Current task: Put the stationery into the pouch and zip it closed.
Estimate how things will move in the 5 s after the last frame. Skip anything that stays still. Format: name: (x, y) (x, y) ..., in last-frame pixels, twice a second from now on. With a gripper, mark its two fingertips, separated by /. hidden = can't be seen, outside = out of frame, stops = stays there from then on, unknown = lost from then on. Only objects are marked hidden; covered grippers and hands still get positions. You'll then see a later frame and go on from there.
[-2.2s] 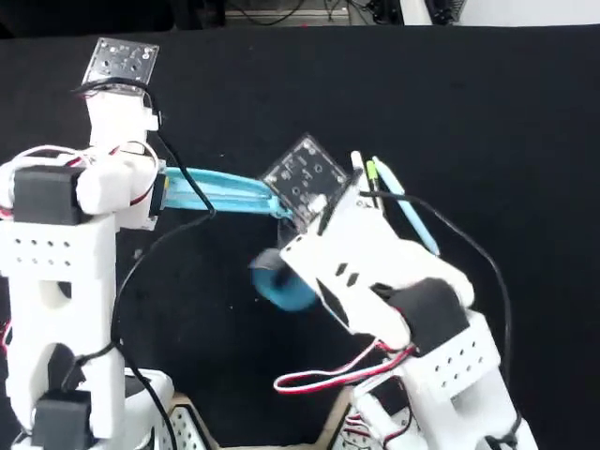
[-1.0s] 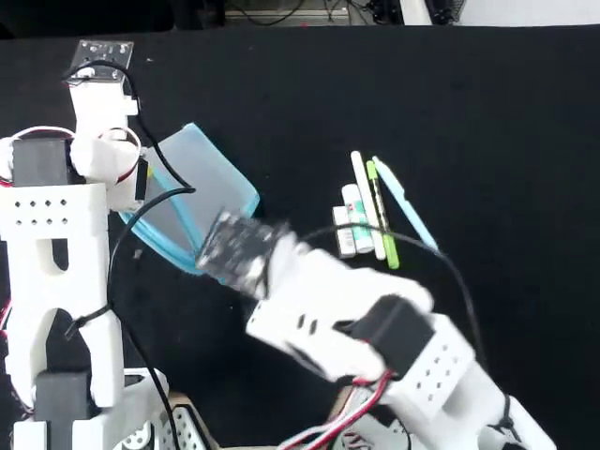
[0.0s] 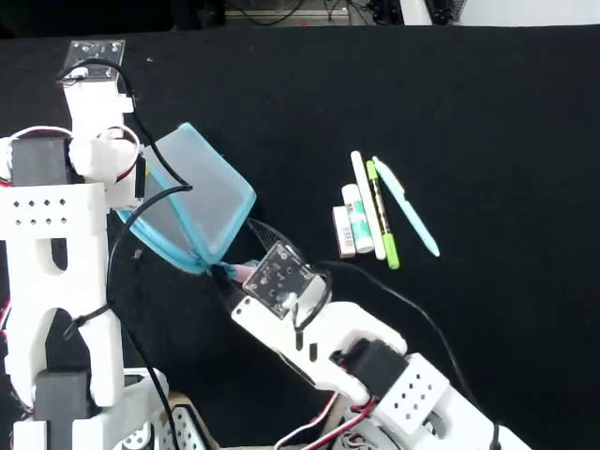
blue mesh zipper pouch: (187, 198) (191, 197) (201, 195) (215, 190) (219, 188) (219, 189) (219, 190) (219, 192) (221, 191) (224, 192) (236, 198)
left gripper: (126, 175)/(131, 175) (135, 175)/(140, 175) (150, 173)/(156, 174) (173, 172)/(178, 173) (176, 172)/(181, 173) (177, 173)/(182, 174) (177, 175)/(183, 176) (178, 176)/(184, 177) (179, 175)/(185, 176) (183, 175)/(189, 176) (201, 178)/(207, 179)
right gripper: (212, 268)/(247, 220) (218, 275)/(253, 226) (233, 274)/(271, 230) (244, 266)/(279, 231) (256, 260)/(272, 242) (255, 263)/(276, 241) (252, 268)/(283, 237) (249, 274)/(289, 233) (244, 276)/(282, 231) (240, 276)/(272, 230) (245, 269)/(262, 237)

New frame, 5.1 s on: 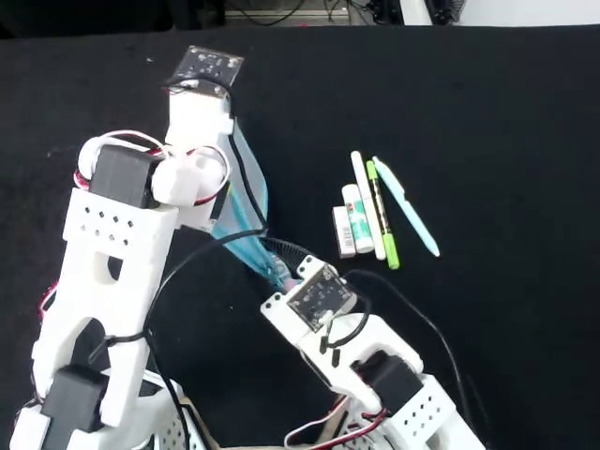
blue mesh zipper pouch: (238, 199) (242, 199) (246, 200) (251, 200) (262, 196) (254, 200) (253, 213) (234, 211) (214, 191) stops
left gripper: (204, 178)/(210, 180) (207, 174)/(212, 177) (210, 170)/(215, 173) (211, 168)/(216, 172) (208, 175)/(213, 178) (191, 201)/(196, 203) (183, 221)/(188, 224) (164, 213)/(170, 214) (147, 204)/(152, 205) (147, 217)/(152, 217) (147, 225)/(153, 225)
right gripper: (246, 267)/(260, 238) (253, 263)/(266, 235) (260, 258)/(273, 231) (268, 252)/(282, 225) (283, 237)/(298, 206) (278, 246)/(291, 208) (279, 256)/(296, 218) (295, 246)/(317, 213) (332, 224)/(364, 208) (340, 220)/(378, 213) (331, 229)/(368, 218)

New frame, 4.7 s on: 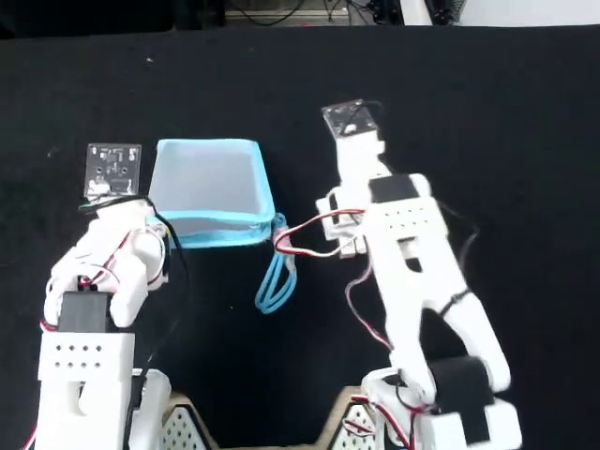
white eraser in sleeve: (344, 232) (344, 232) (351, 241) (362, 256) hidden hidden hidden hidden hidden hidden hidden
white and teal glue stick: (357, 218) hidden hidden hidden (373, 217) stops
right gripper: (331, 225)/(369, 216) (330, 231)/(368, 220) (338, 241)/(373, 232) (381, 258)/(410, 258) (437, 274)/(463, 282) (454, 281)/(480, 292) (455, 281)/(482, 292) (451, 282)/(477, 292) (450, 285)/(477, 293) (449, 288)/(476, 293) (444, 288)/(472, 290)

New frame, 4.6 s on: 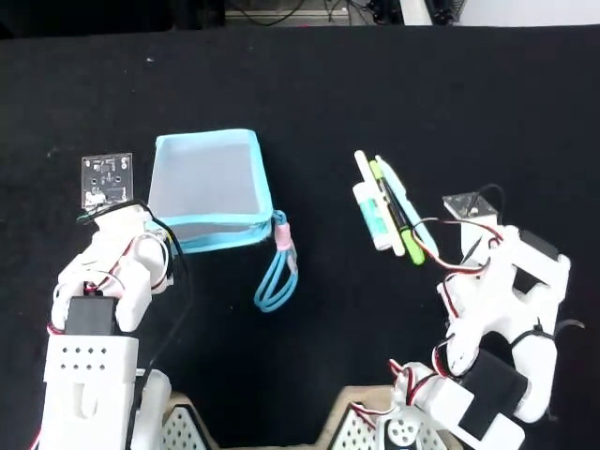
right gripper: (449, 289)/(476, 293) (443, 287)/(471, 289) (439, 286)/(466, 286) (438, 289)/(465, 288) (443, 285)/(471, 284) (443, 285)/(471, 284) (449, 291)/(476, 295) (448, 292)/(472, 299) (446, 290)/(465, 296) (447, 287)/(464, 292) (448, 273)/(466, 278)

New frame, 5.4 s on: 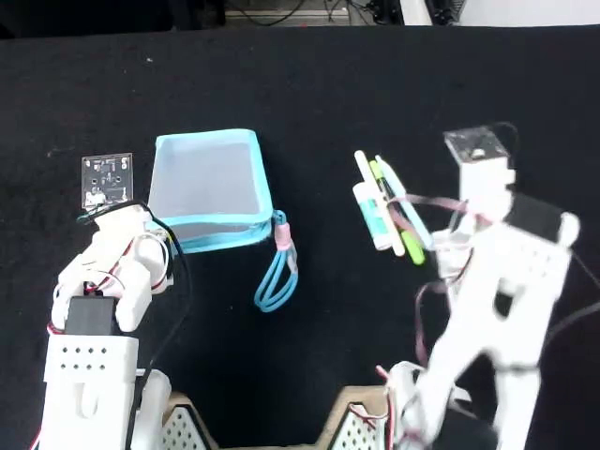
white eraser in sleeve: hidden (340, 232) (263, 230) (231, 240) (222, 239) (221, 236) (222, 230) (229, 218) (207, 198) (201, 202) (217, 187)
left gripper: (148, 228)/(154, 227) (148, 228)/(154, 227) (148, 228)/(154, 227) (148, 228)/(154, 227) (144, 222)/(149, 221) (138, 214)/(144, 214) (136, 204)/(142, 204) (138, 195)/(143, 195) stops
right gripper: (449, 262)/(468, 267) (324, 231)/(352, 219) (249, 232)/(270, 213) (219, 246)/(236, 225) (212, 248)/(228, 226) (211, 246)/(227, 224) (213, 242)/(231, 219) (218, 229)/(240, 208) (196, 209)/(215, 187) (190, 213)/(208, 191) (206, 197)/(225, 175)

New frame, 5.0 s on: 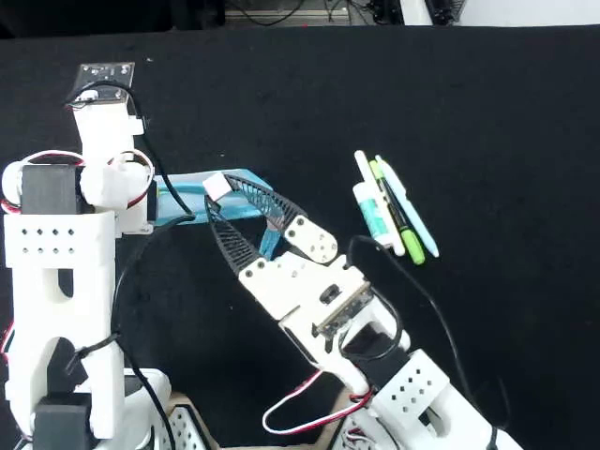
white eraser in sleeve: (217, 187) (207, 199) (195, 196) (195, 199) (209, 215) (212, 220) (210, 222) hidden hidden hidden hidden
right gripper: (206, 197)/(225, 175) (197, 209)/(215, 188) (184, 204)/(201, 184) (184, 206)/(201, 186) (198, 223)/(215, 202) (199, 228)/(216, 207) (197, 229)/(213, 209) (222, 228)/(237, 205) (254, 225)/(270, 200) (329, 198)/(355, 179) (355, 205)/(391, 196)

